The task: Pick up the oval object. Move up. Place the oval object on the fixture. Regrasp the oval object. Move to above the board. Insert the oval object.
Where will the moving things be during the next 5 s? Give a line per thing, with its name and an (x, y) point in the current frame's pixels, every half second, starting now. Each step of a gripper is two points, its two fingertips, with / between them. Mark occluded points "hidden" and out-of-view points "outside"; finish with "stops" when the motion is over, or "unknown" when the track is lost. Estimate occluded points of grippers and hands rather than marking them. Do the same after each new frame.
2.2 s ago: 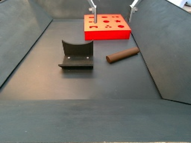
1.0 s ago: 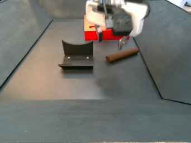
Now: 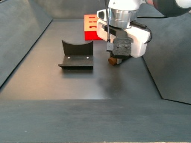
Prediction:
brown oval peg: (124, 55) (125, 55) (126, 55) (126, 52) (129, 42) (131, 30) (133, 16) (120, 6) (104, 1) (93, 2) (87, 6)
gripper: (110, 57)/(119, 63) (113, 58)/(119, 62) (114, 58)/(121, 62) (114, 56)/(121, 60) (115, 46)/(123, 50) (116, 34)/(124, 38) (119, 18)/(128, 21) (108, 7)/(119, 9) (97, 2)/(108, 4) (86, 1)/(98, 3) (80, 15)/(92, 15)

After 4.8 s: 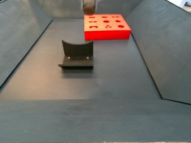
brown oval peg: (89, 4) (83, 9) (77, 10) (77, 21) hidden hidden (78, 46) stops
gripper: (83, 9)/(94, 10) (76, 19)/(89, 19) (70, 19)/(83, 18) (73, 37)/(84, 36) (73, 53)/(83, 53) (69, 58)/(86, 58) (64, 48)/(87, 48) (61, 34)/(86, 33) (76, 35)/(100, 34) (89, 34)/(114, 34) (97, 33)/(118, 36)

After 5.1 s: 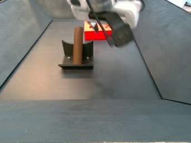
brown oval peg: (78, 46) (78, 46) (78, 46) (78, 46) (78, 46) (78, 46) (78, 46) (78, 46) (78, 46) (78, 42) (77, 35)
gripper: (97, 32)/(118, 36) (99, 31)/(116, 35) (101, 32)/(113, 34) (102, 35)/(109, 32) (106, 36)/(107, 28) (108, 37)/(107, 29) (107, 37)/(108, 28) (97, 36)/(98, 28) (89, 37)/(88, 28) (83, 37)/(80, 28) (79, 33)/(77, 29)

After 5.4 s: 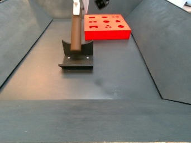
brown oval peg: (76, 30) (76, 18) (75, 6) (85, 1) hidden hidden hidden hidden hidden hidden (106, 1)
gripper: (79, 20)/(77, 14) (78, 1)/outside outside outside outside outside outside outside outside outside outside

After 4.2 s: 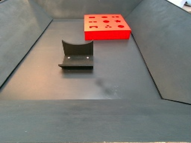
brown oval peg: hidden hidden (106, 2) (104, 3) (104, 2) (103, 1) (104, 2) (105, 4) (104, 5) (104, 6) (105, 8)

